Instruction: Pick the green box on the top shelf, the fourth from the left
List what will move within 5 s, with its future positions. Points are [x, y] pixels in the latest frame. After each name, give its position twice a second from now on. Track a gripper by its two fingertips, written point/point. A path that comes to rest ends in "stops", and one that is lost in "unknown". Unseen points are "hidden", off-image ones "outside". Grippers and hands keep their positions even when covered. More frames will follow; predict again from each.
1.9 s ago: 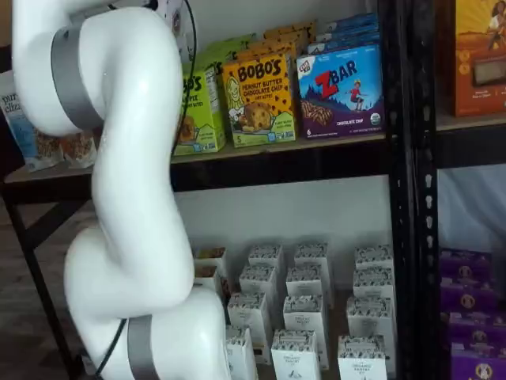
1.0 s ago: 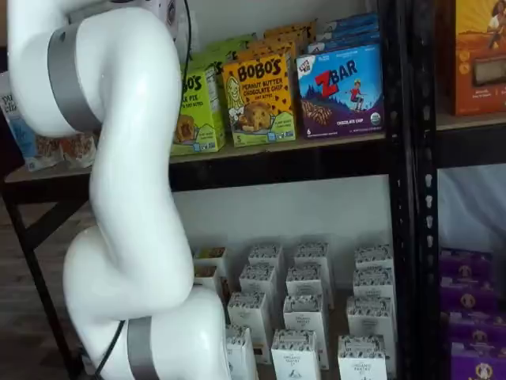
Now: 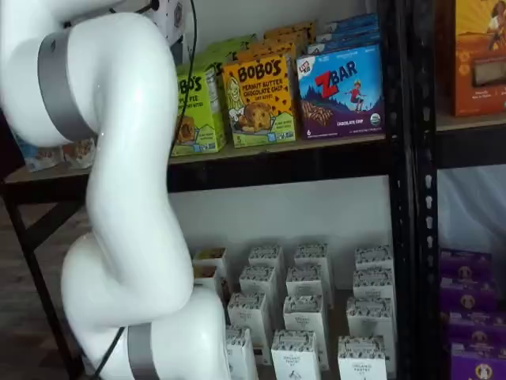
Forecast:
gripper: [161, 89]/[172, 85] [169, 87]/[179, 84] [179, 85]/[187, 83] [188, 86]/[195, 83] [193, 88]/[200, 85] [195, 90]/[202, 88] [195, 97]/[201, 93] stops

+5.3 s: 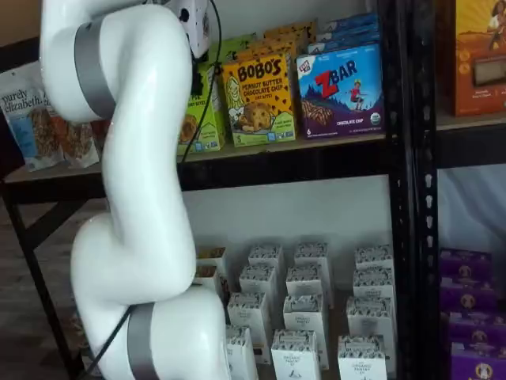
green Bobo's apple pie box: [192, 109] [192, 109] [189, 109] [185, 108] [182, 108] [175, 108] [170, 109] [171, 113] [174, 118] [179, 123] [183, 127]
gripper: [197, 94]/[200, 92] [197, 94]/[200, 92] [193, 93]/[197, 91] [189, 92]/[193, 90] [185, 91]/[190, 89] [177, 90]/[183, 88] [172, 91]/[178, 89] [173, 95]/[179, 92] [177, 99]/[183, 96] [183, 104]/[188, 101] [188, 108]/[193, 104]

